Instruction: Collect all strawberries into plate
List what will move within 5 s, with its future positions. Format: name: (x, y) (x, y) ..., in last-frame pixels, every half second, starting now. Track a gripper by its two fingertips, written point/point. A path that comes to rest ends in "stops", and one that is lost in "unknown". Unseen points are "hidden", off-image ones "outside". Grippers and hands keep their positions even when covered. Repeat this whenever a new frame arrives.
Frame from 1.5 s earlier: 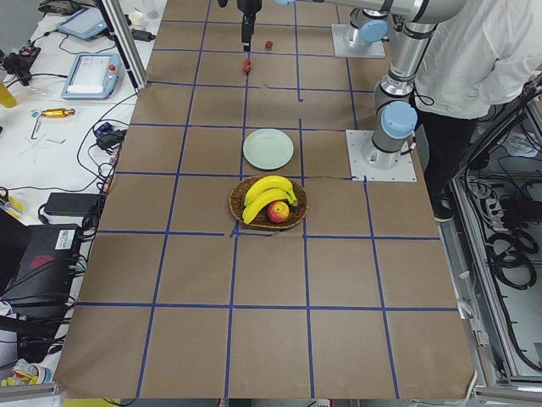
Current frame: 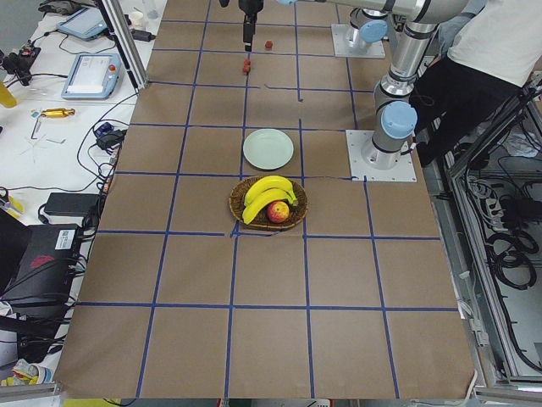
red strawberry: (268, 45) (268, 45) (268, 45) (268, 45) (268, 45) (268, 46) (265, 48) (263, 50) (266, 66) (270, 84) (272, 94)
robot's right gripper: outside outside (262, 29)/(263, 19) (271, 46)/(269, 36) (271, 49)/(270, 40) (271, 50)/(270, 42) (270, 49)/(270, 45) (264, 52)/(264, 49) (270, 79)/(271, 75) (274, 96)/(275, 91) (266, 84)/(268, 72)

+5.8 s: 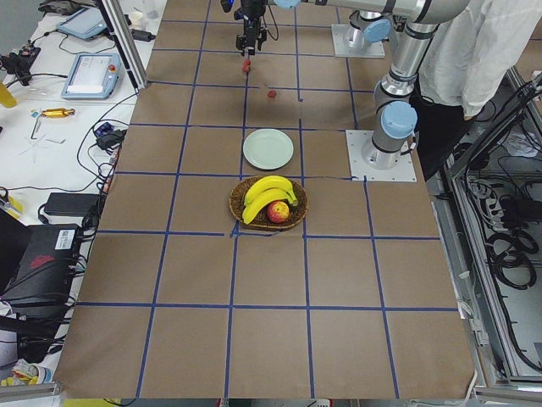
red strawberry: (247, 63) (247, 63) (247, 63) (249, 65) (253, 70) (260, 82) (267, 99) (263, 102) (255, 99) stops
robot's right gripper: (244, 56)/(259, 51) (237, 59)/(255, 58) (239, 64)/(255, 63) (242, 64)/(249, 64) (244, 62)/(250, 61) (267, 93)/(270, 89) (271, 106)/(273, 102) (264, 91)/(268, 79) (241, 61)/(254, 53) (232, 63)/(248, 60) (240, 71)/(255, 66)

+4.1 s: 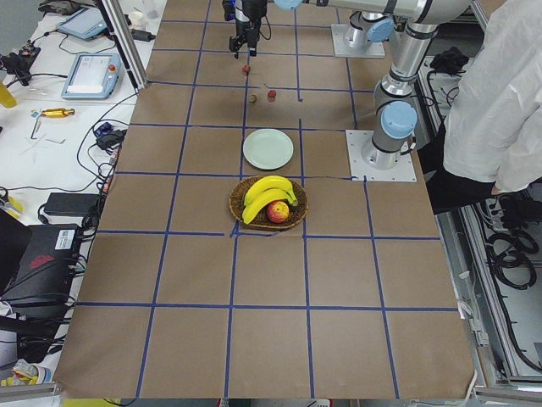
red strawberry: (246, 69) (246, 68) (246, 68) (246, 68) (255, 79) (260, 87) (264, 93) (268, 100) stops
robot's right gripper: (237, 58)/(252, 52) (233, 65)/(250, 61) (241, 71)/(256, 66) (244, 71)/(249, 69) (251, 81)/(255, 79) (274, 102)/(277, 99) (273, 104)/(277, 97) (264, 83)/(269, 72) (262, 38)/(264, 25) (261, 2)/outside outside

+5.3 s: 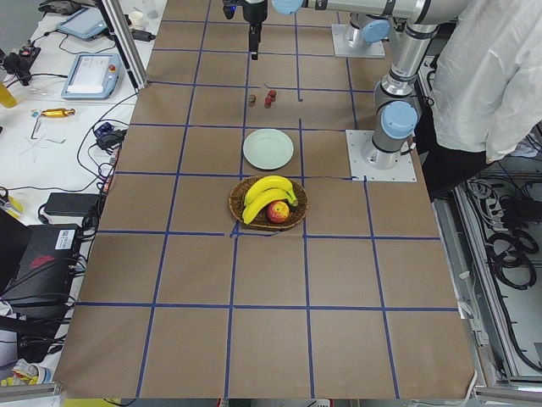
red strawberry: (272, 94) (272, 94) (272, 94) (272, 94) (272, 94) (272, 94) (272, 94) (271, 92) (271, 101) (272, 119) (273, 136)
robot's left gripper: (255, 60)/(257, 44) (255, 61)/(257, 45) (256, 62)/(258, 47) (264, 80)/(266, 65) (269, 96)/(268, 81) (273, 97)/(268, 85) (275, 100)/(269, 91) (272, 97)/(270, 93) (265, 93)/(263, 88) (259, 110)/(258, 105) (267, 140)/(267, 135)

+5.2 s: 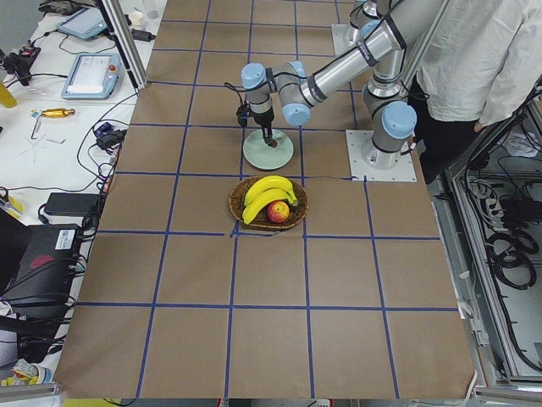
red strawberry: hidden hidden hidden hidden (268, 101) (264, 106) (261, 127) (259, 145) (257, 145) stops
robot's left gripper: (271, 145)/(270, 138) (271, 127)/(269, 113) (272, 107)/(271, 94) (269, 107)/(267, 96) (267, 104)/(267, 98) (264, 111)/(264, 106) (264, 140)/(265, 134) (261, 133)/(261, 120) (257, 105)/(254, 90) (254, 103)/(252, 90) (252, 103)/(251, 96)

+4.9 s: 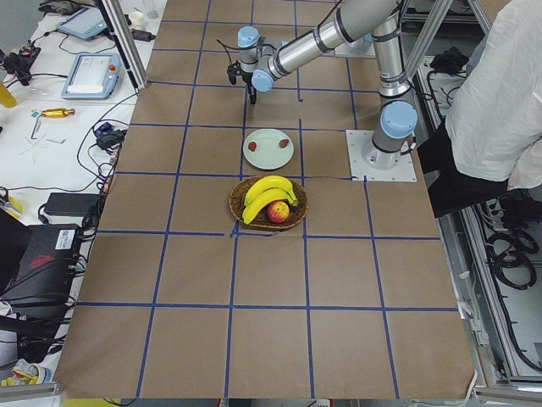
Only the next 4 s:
red strawberry: (252, 98) (257, 113) (263, 127) (266, 132) (269, 135) stops
robot's left gripper: (253, 104)/(252, 96) (251, 101)/(251, 96) (262, 128)/(263, 124) (266, 143)/(268, 135) (252, 100)/(254, 87) (245, 59)/(247, 44) (243, 57)/(247, 41) stops

